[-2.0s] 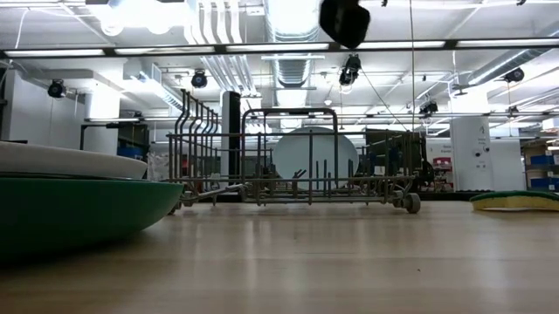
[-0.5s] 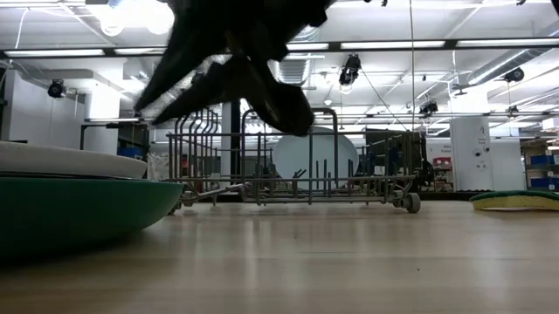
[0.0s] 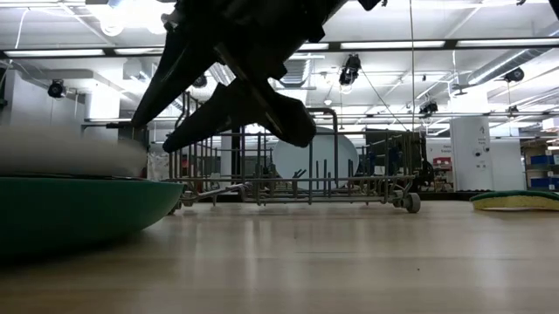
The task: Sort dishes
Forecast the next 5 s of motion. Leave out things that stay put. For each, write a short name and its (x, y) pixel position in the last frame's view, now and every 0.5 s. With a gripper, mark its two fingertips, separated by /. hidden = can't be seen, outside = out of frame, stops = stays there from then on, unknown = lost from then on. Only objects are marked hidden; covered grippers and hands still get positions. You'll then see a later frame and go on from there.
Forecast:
white plate: (39, 154) (44, 152) (39, 161) (45, 138) (61, 158) (65, 82) (89, 47) (219, 21) (279, 45) (316, 81) (338, 103)
robot's right gripper: (134, 122)/(160, 143) (123, 134)/(147, 153) (122, 132)/(142, 148) (113, 146)/(140, 167) (132, 158)/(134, 159) (134, 96)/(134, 96) (155, 88)/(155, 88) (275, 21)/(275, 21) (339, 1)/(339, 1) (355, 56)/(355, 56) (354, 65)/(354, 65)

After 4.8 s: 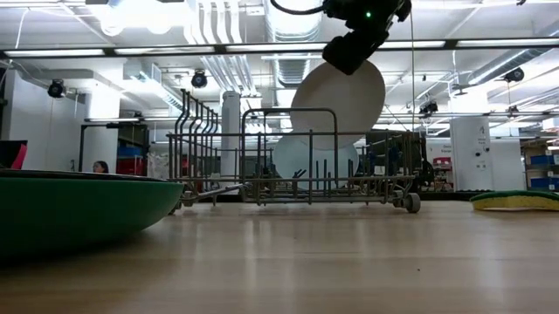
white plate: (338, 103) (339, 103) (340, 102) (355, 85) (366, 2) (370, 0) (398, 0) (402, 22) (388, 30) (373, 17) (362, 20)
robot's left gripper: outside outside outside outside outside outside (298, 0)/outside outside (328, 34)/(327, 24) (335, 24)/(334, 17) (330, 23)/(329, 22)
robot's right gripper: (353, 66)/(353, 66) (354, 64)/(354, 64) (351, 73)/(351, 73) (370, 48)/(370, 48) outside outside outside (442, 10)/(442, 10) (419, 5)/(419, 5) outside outside

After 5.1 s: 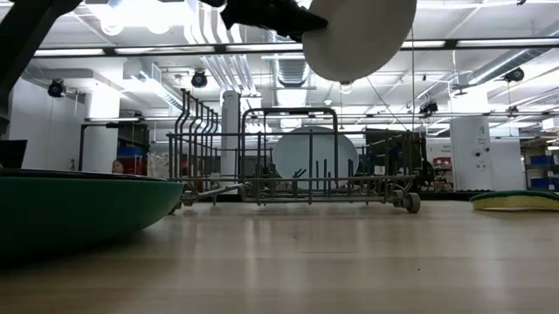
white plate: (360, 22) (294, 0) (294, 8) (293, 16) (293, 22) (295, 22) (295, 21) (289, 13) (286, 3) (297, 6) (317, 28)
robot's left gripper: (326, 16)/(325, 15) outside outside (276, 24)/(274, 25) (292, 23)/(290, 23) (292, 21)/(291, 21) (290, 23)/(289, 23) (292, 18)/(279, 18) (281, 2)/outside (282, 9)/(270, 11) (282, 19)/(275, 27)
robot's right gripper: outside outside outside outside outside outside outside outside outside outside (359, 3)/(359, 3)

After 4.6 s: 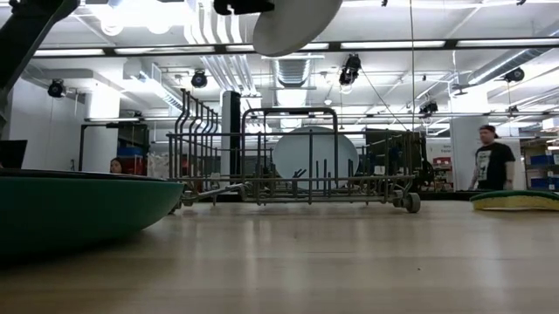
white plate: (299, 6) (322, 33) (346, 60) (369, 73) (384, 32) (366, 4) (362, 12) (352, 37) (347, 64) (341, 91) (343, 94)
robot's left gripper: (283, 11)/(272, 14) (282, 20)/(277, 29) (277, 27)/(274, 36) (270, 37)/(261, 39) (268, 25)/(249, 13) (284, 35)/(271, 26) (279, 44)/(268, 36) (265, 30)/(256, 22) (259, 36)/(251, 29) stops
robot's right gripper: outside (366, 12)/(366, 12) (388, 49)/(388, 49) (386, 49)/(386, 49) (415, 4)/(415, 4) outside outside (373, 18)/(373, 18) (351, 33)/(351, 33) (338, 51)/(338, 51) (344, 45)/(344, 45)

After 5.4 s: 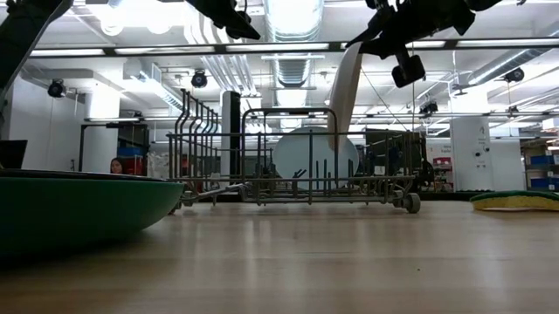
white plate: (345, 97) (344, 60) (340, 53) (335, 52) (332, 51) (330, 49) (329, 47) (351, 87) (378, 139) (452, 173) (479, 188)
yellow and green sponge: (519, 201) (519, 201) (519, 201) (519, 201) (519, 201) (519, 201) (519, 201) (519, 201) (519, 201) (543, 204) (557, 206)
robot's left gripper: (259, 37)/(251, 30) (263, 32)/(254, 23) (294, 56)/(289, 49) (300, 55)/(295, 46) (301, 53)/(298, 45) (300, 53)/(299, 50) (299, 51)/(298, 49) (297, 47)/(296, 46) (298, 40)/(298, 40) (286, 57)/(286, 57) (286, 58)/(286, 58)
robot's right gripper: (345, 49)/(345, 49) (341, 27)/(341, 27) (387, 10)/(387, 10) (368, 35)/(368, 35) (361, 36)/(361, 36) (361, 35)/(361, 35) (357, 31)/(363, 35) (367, 12)/(375, 22) (362, 34)/(367, 45) (396, 90)/(409, 93) (430, 128)/(445, 133)

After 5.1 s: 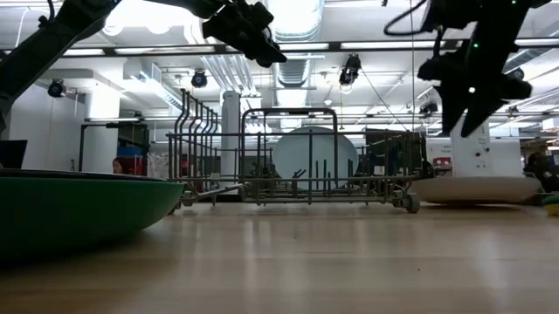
white plate: (474, 190) (472, 196) (474, 198) (484, 194) (465, 145) (431, 128) (394, 122) (364, 119) (359, 127) (354, 135) (354, 141)
robot's left gripper: (285, 58)/(285, 58) (282, 60)/(282, 60) (282, 60)/(282, 60) (282, 60)/(282, 60) (282, 60)/(282, 60) (277, 52)/(277, 52) stops
robot's right gripper: (444, 136)/(461, 139) (454, 164)/(461, 168) (476, 214)/(480, 209) (468, 208)/(469, 208) (460, 141)/(460, 141) (379, 26)/(379, 26) (365, 50)/(365, 50) (364, 79)/(364, 79) (360, 68)/(360, 68) (354, 96)/(354, 96) (353, 104)/(354, 105)

